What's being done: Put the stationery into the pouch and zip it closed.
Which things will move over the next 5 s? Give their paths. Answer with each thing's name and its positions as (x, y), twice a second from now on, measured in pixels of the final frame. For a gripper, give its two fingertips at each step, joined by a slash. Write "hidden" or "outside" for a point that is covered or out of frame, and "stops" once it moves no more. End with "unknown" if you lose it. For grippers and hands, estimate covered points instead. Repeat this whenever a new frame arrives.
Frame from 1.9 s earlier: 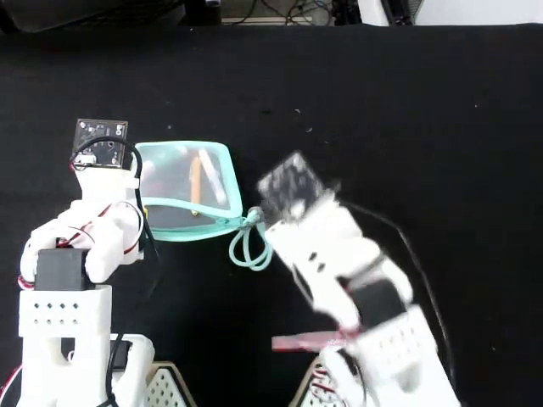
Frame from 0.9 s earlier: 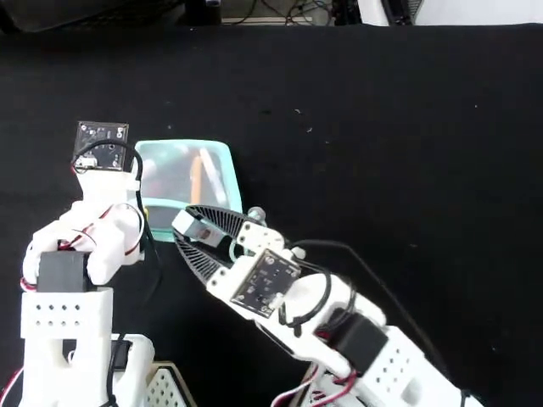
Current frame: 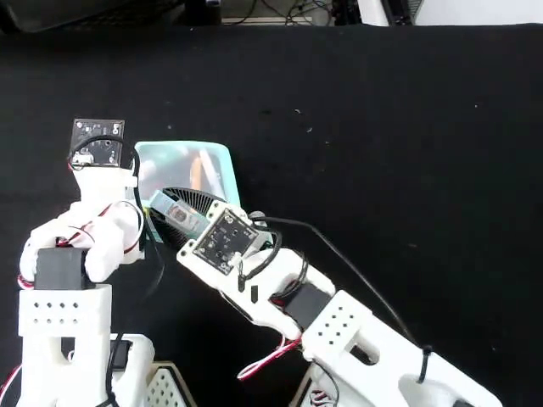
eraser in blue sleeve: (178, 213) (301, 182) (333, 225) (335, 233) (337, 242) (337, 248) (329, 242) (280, 215) (215, 212) (182, 218) (186, 201)
right gripper: (148, 210)/(162, 189) (280, 179)/(303, 165) (325, 226)/(346, 220) (324, 233)/(346, 227) (324, 240)/(347, 232) (325, 241)/(348, 234) (316, 235)/(340, 226) (266, 217)/(288, 203) (196, 215)/(213, 196) (158, 218)/(172, 196) (162, 200)/(176, 179)

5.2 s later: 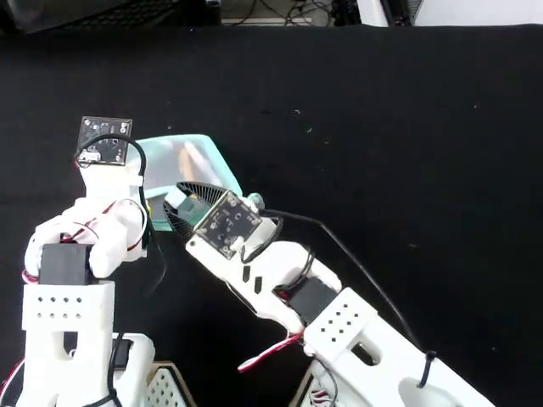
eraser in blue sleeve: (187, 203) (184, 201) (197, 203) (200, 203) (200, 203) (200, 203) (200, 203) (201, 200) (201, 202) stops
right gripper: (163, 203)/(177, 182) (159, 199)/(172, 179) (176, 213)/(201, 176) (177, 218)/(210, 171) (229, 224)/(248, 198) (239, 242)/(271, 202) (234, 246)/(281, 199) (239, 221)/(262, 198) (242, 232)/(266, 200) (232, 243)/(267, 199) (224, 237)/(249, 203)

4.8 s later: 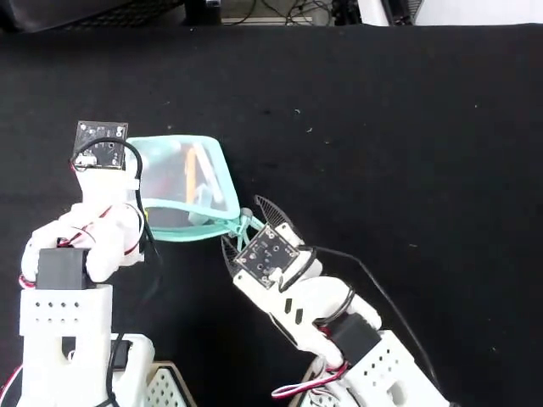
teal mesh zipper pouch: (180, 188) (180, 187) (180, 187) (180, 187) (180, 187) (191, 192) (197, 195) (192, 190) (191, 190) (190, 189) (179, 193)
eraser in blue sleeve: (201, 205) (201, 207) (201, 207) (201, 207) (201, 207) (206, 213) (209, 215) (205, 206) (209, 200) (213, 194) hidden
left gripper: (133, 208)/(139, 209) (133, 208)/(139, 209) (133, 208)/(139, 209) (133, 208)/(139, 209) (133, 208)/(139, 209) (136, 208)/(142, 210) (137, 207)/(143, 209) (134, 202)/(140, 203) (132, 199)/(140, 200) (130, 195)/(139, 197) (108, 158)/(135, 156)
right gripper: (222, 236)/(255, 196) (227, 239)/(240, 214) (229, 237)/(241, 213) (228, 233)/(241, 215) (228, 233)/(241, 215) (235, 243)/(246, 224) (239, 248)/(250, 229) (240, 235)/(251, 219) (242, 234)/(252, 217) (244, 233)/(253, 215) (229, 210)/(238, 194)

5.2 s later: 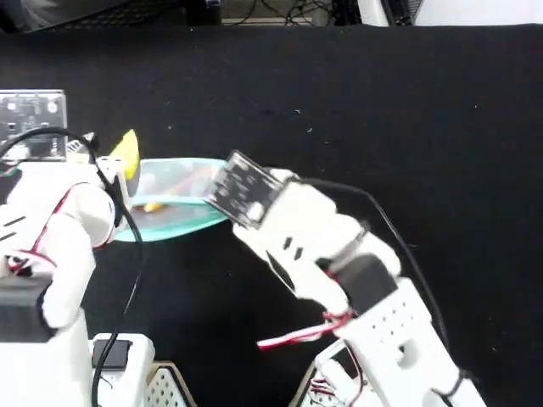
teal mesh zipper pouch: (171, 195) (153, 159) (150, 139) (157, 144) (176, 166) (182, 163) (187, 160) (183, 162) (177, 164) stops
left gripper: (93, 133)/(132, 130) (71, 182)/(111, 176) (96, 156)/(129, 147) (111, 148)/(142, 135) (117, 164)/(154, 156) (134, 178)/(176, 181) (156, 187)/(203, 198) (157, 184)/(194, 194) (153, 178)/(176, 185) (150, 172)/(162, 177) (152, 169)/(162, 174)
right gripper: (219, 195)/(228, 181) (201, 165)/(210, 152) (170, 146)/(178, 132) (155, 145)/(164, 131) (163, 161)/(172, 146) (167, 155)/(175, 139) (169, 142)/(178, 127) (168, 145)/(178, 129) (167, 151)/(176, 135) (166, 156)/(175, 140) (166, 156)/(176, 140)

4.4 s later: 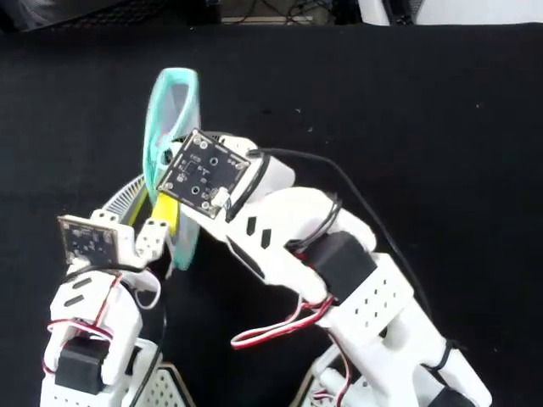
teal mesh zipper pouch: (173, 166) (174, 165) (175, 165) (175, 162) (180, 166) (186, 168) (193, 164) (198, 161) (193, 163) (168, 162) (85, 161)
left gripper: (150, 173)/(162, 177) (151, 170)/(162, 175) (152, 167)/(161, 172) (152, 164)/(161, 168) (159, 173)/(170, 175) (165, 179)/(176, 181) (170, 179)/(180, 182) (172, 179)/(183, 181) (167, 180)/(178, 183) (136, 178)/(151, 178) (71, 172)/(84, 172)
right gripper: (165, 156)/(175, 140) (166, 156)/(176, 140) (167, 156)/(176, 140) (172, 152)/(181, 136) (190, 133)/(199, 118) (205, 121)/(214, 106) (243, 88)/(252, 74) (261, 71)/(270, 57) (252, 82)/(270, 64) (225, 102)/(264, 83) (281, 126)/(302, 117)

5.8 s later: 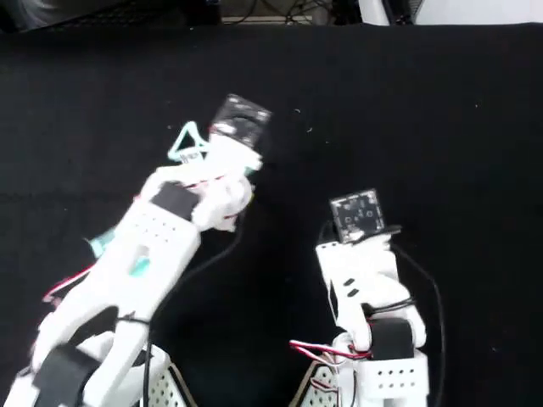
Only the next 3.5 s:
teal mesh zipper pouch: (166, 215) (199, 240) (205, 242) stops
left gripper: (234, 195)/(244, 198) (237, 196)/(272, 210) (112, 201)/(145, 203) (96, 256)/(119, 258) (112, 278)/(125, 280) (119, 282)/(128, 282) stops
right gripper: (322, 228)/(333, 221) (341, 233)/(351, 227) (337, 233)/(347, 227) (335, 250)/(345, 245) (361, 270)/(370, 268) (376, 275)/(384, 275) stops

